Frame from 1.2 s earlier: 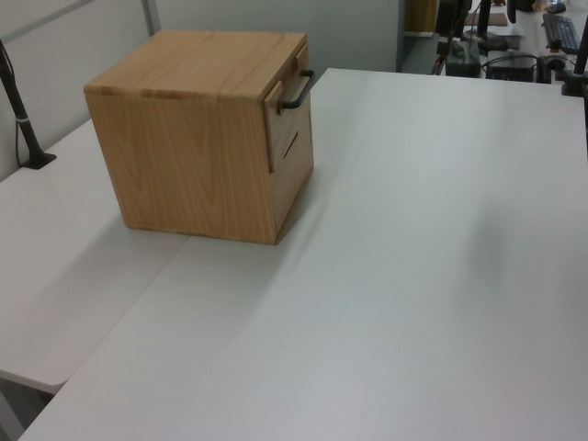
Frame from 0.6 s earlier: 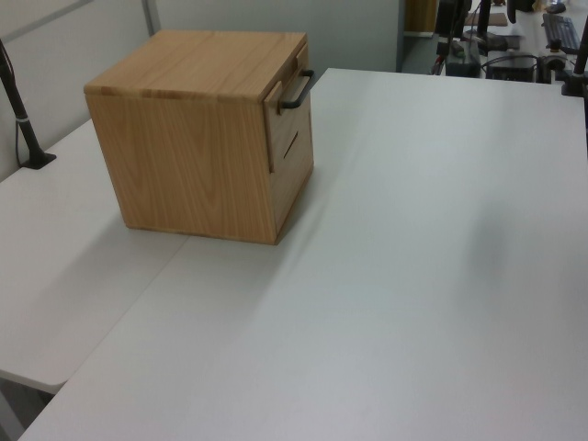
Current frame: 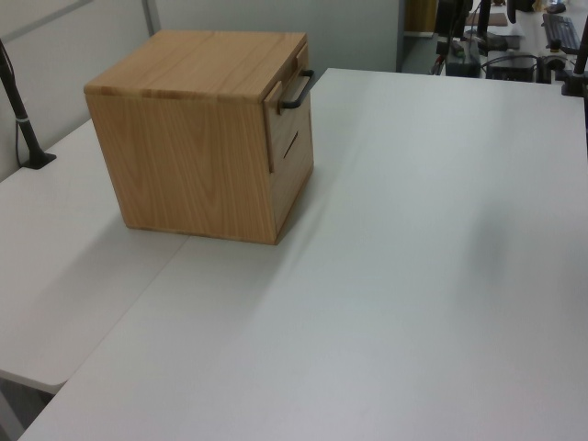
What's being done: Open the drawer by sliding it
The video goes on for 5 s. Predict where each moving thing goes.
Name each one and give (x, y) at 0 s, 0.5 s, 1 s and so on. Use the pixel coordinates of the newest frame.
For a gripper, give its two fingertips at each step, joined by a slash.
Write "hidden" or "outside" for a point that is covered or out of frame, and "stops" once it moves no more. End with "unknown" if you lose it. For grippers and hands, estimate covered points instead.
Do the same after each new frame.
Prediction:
wooden drawer with black handle: (233, 104) (233, 104) (233, 104) (233, 104) (233, 104) (233, 104) (233, 104) (235, 104) (252, 106) (279, 107) (300, 109)
gripper: (457, 38)/(443, 54) (454, 38)/(428, 51) (394, 75)/(353, 68) (343, 81)/(324, 70) (328, 90)/(313, 80) (320, 88)/(308, 80) (317, 88)/(305, 79) (313, 85)/(308, 81) (331, 86)/(325, 83) (365, 89)/(359, 87) (382, 91)/(376, 90)

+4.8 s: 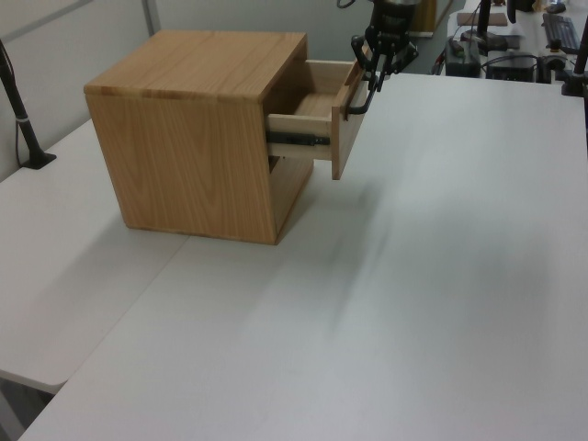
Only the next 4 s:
wooden drawer with black handle: (293, 108) (310, 109) (330, 111) (339, 111) (328, 110) stops
gripper: (377, 91)/(371, 89) (395, 93)/(388, 92) (414, 95)/(408, 95) (425, 94)/(417, 94) (448, 90)/(407, 94) (449, 72)/(403, 73) (456, 59)/(417, 66) (461, 46)/(441, 62) (452, 47)/(439, 67)

